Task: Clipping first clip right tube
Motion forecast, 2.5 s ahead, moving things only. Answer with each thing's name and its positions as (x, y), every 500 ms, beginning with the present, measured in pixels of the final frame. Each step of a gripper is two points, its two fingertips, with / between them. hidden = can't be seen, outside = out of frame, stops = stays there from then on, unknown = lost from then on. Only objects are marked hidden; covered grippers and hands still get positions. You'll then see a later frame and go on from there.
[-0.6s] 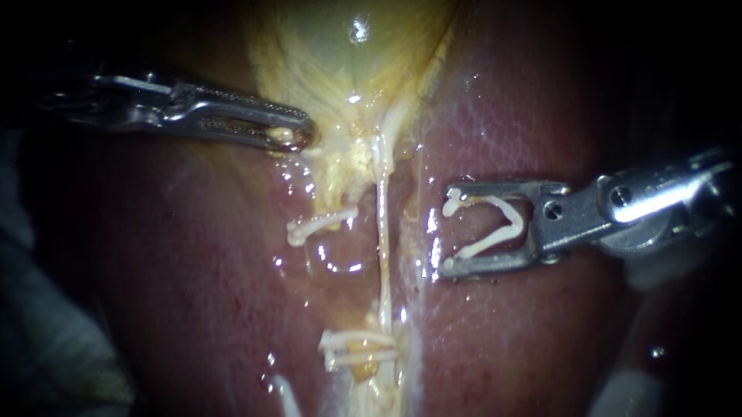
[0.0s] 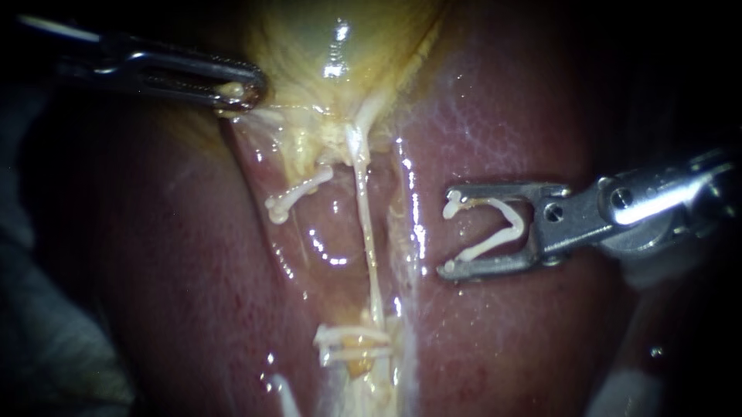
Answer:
white surgical clip: (485, 229) (446, 250) (407, 271) (375, 295) (370, 322) (364, 315)
right gripper: (448, 193)/(439, 272) (410, 217)/(403, 291) (373, 241)/(366, 309) (341, 268)/(335, 332) (331, 302)/(327, 359) (326, 309)/(318, 336)

